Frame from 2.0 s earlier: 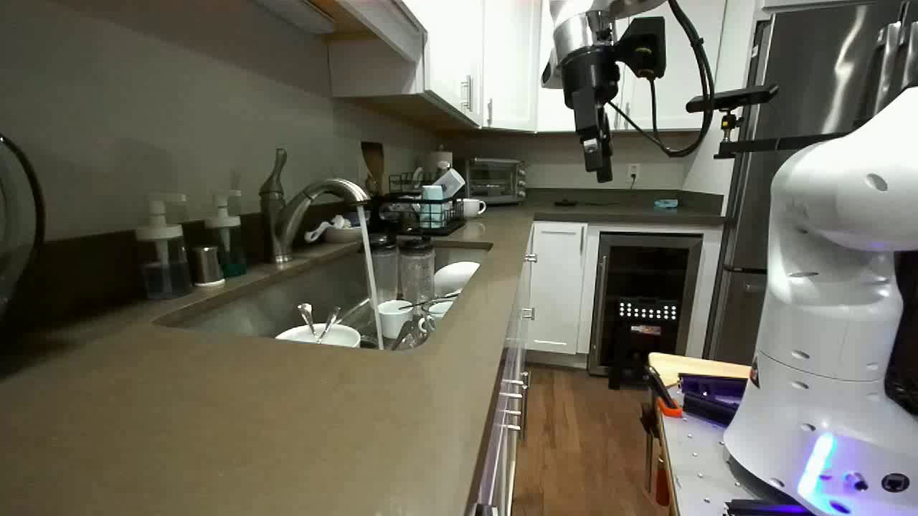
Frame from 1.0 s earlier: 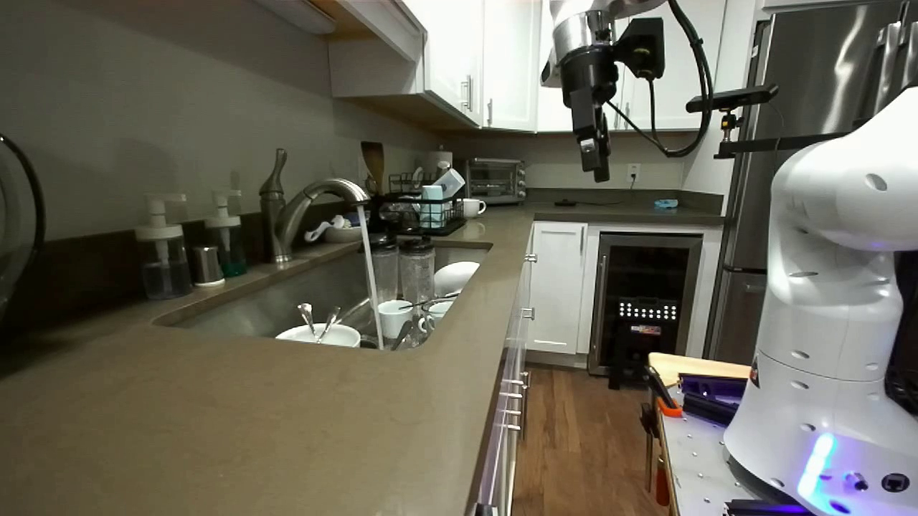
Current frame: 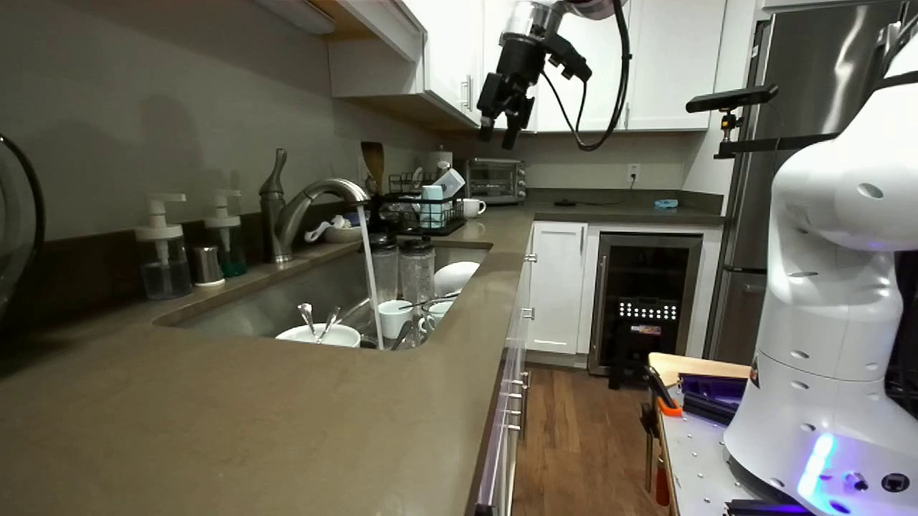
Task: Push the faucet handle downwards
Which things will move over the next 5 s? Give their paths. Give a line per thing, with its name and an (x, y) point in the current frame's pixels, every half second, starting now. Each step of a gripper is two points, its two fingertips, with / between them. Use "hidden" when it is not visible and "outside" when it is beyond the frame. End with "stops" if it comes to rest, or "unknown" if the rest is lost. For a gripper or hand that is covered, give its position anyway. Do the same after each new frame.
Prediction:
gripper: (506, 149)/(483, 142) (491, 165)/(468, 161) (510, 185)/(489, 180) (505, 182)/(484, 177) (470, 166)/(446, 161) (442, 161)/(415, 158) (412, 144)/(383, 142) (410, 144)/(381, 142) (408, 145)/(379, 143) (394, 138)/(364, 136) (357, 130)/(337, 128)

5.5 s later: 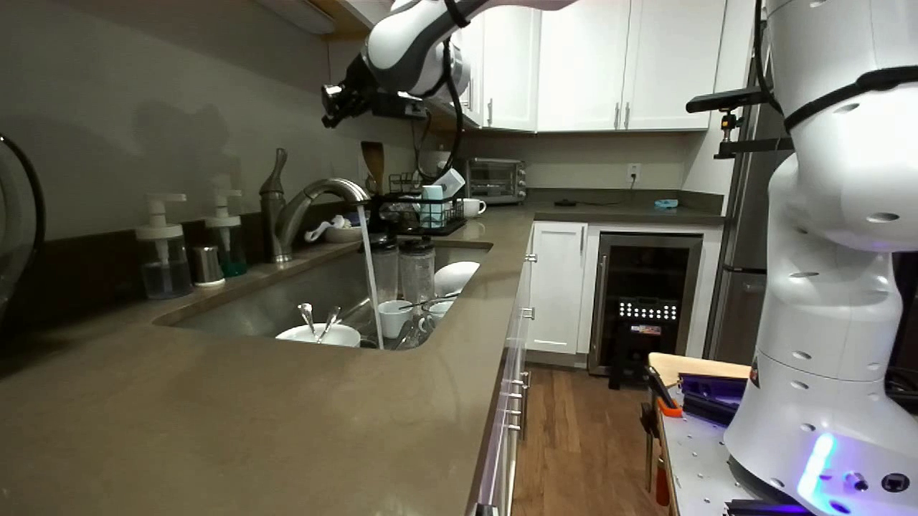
gripper: (330, 125)/(324, 124) (316, 134)/(315, 134) (312, 132)/(309, 132) (298, 128)/(296, 128) (282, 134)/(280, 134) (277, 134)/(275, 134) (275, 140)/(274, 140) (273, 148)/(271, 148) (281, 149)/(280, 149) stops

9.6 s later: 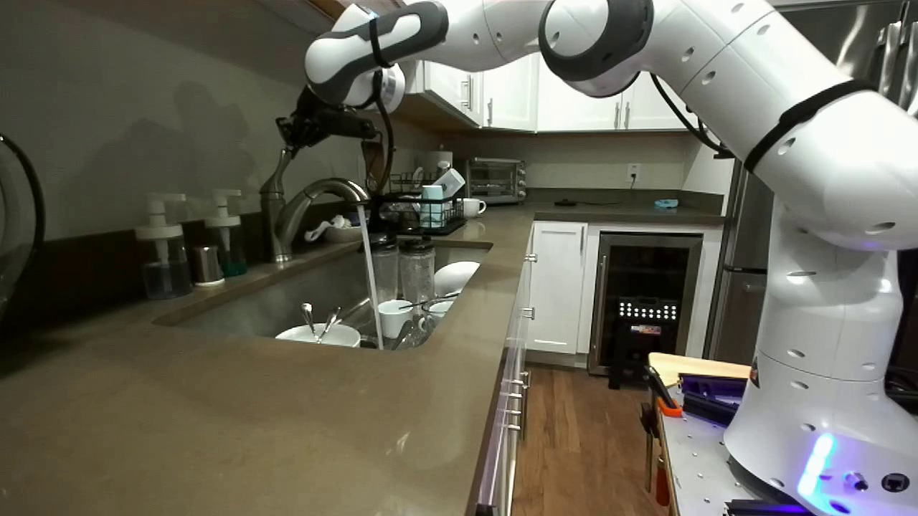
gripper: (289, 156)/(288, 156) (294, 156)/(292, 156) (288, 149)/(287, 149) (288, 149)/(286, 149) (288, 149)/(287, 148) (282, 139)/(281, 139) (283, 147)/(282, 147) stops

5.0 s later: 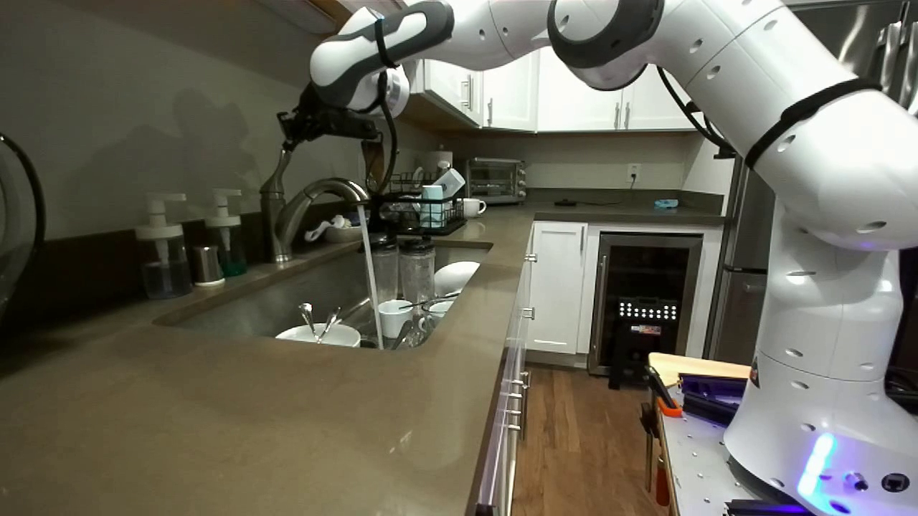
gripper: (287, 149)/(286, 149) (280, 150)/(279, 149) (281, 150)/(280, 150) (284, 150)/(282, 150) (291, 155)/(290, 155) (293, 158)/(292, 158) (312, 182)/(311, 182) (326, 179)/(325, 179) (356, 166)/(355, 166) (390, 144)/(389, 144) (445, 139)/(444, 139)

